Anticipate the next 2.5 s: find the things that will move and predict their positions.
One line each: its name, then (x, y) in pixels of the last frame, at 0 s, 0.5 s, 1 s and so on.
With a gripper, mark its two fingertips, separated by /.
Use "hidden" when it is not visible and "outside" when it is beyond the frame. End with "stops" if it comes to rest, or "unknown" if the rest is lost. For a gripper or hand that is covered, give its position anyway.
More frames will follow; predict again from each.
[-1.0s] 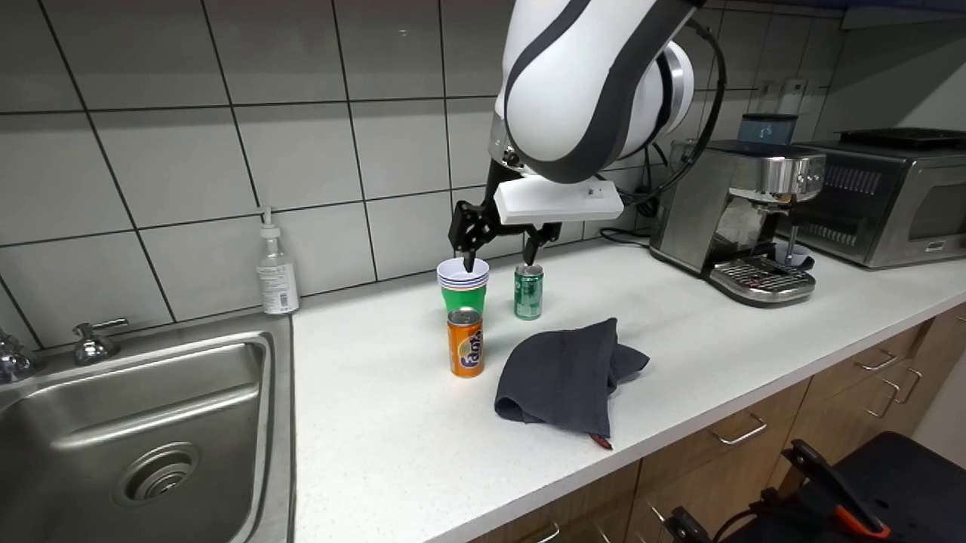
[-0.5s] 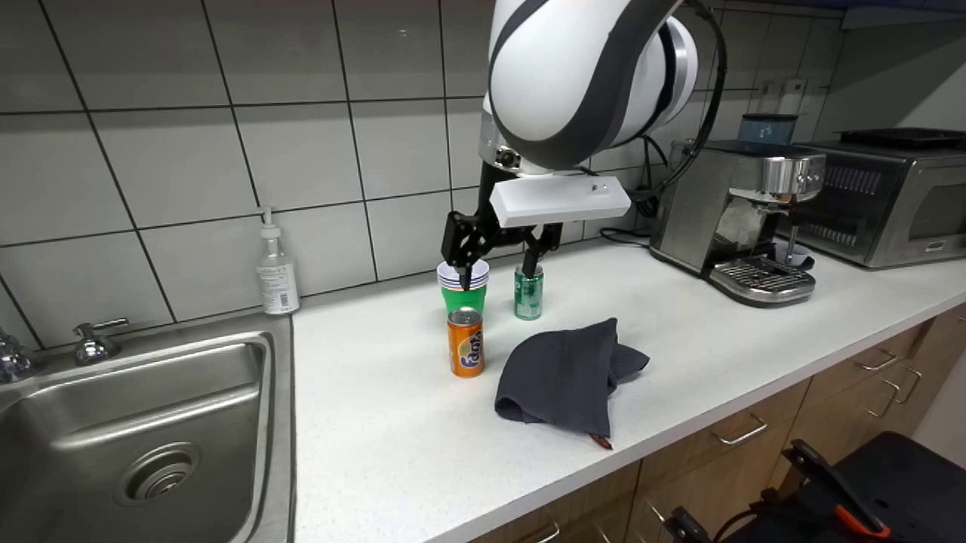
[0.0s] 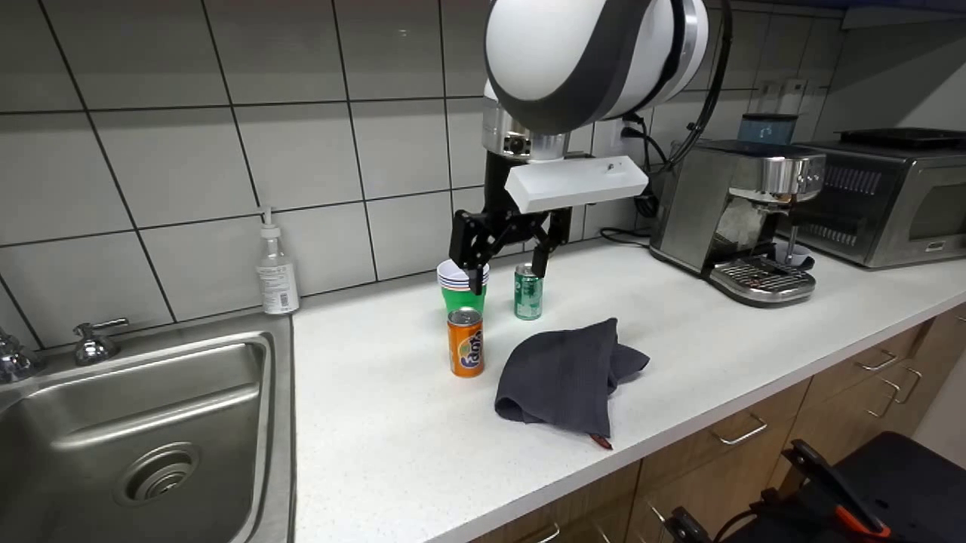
gripper: (534, 273)/(478, 290) (543, 274)/(489, 293) (550, 277)/(497, 299) stops

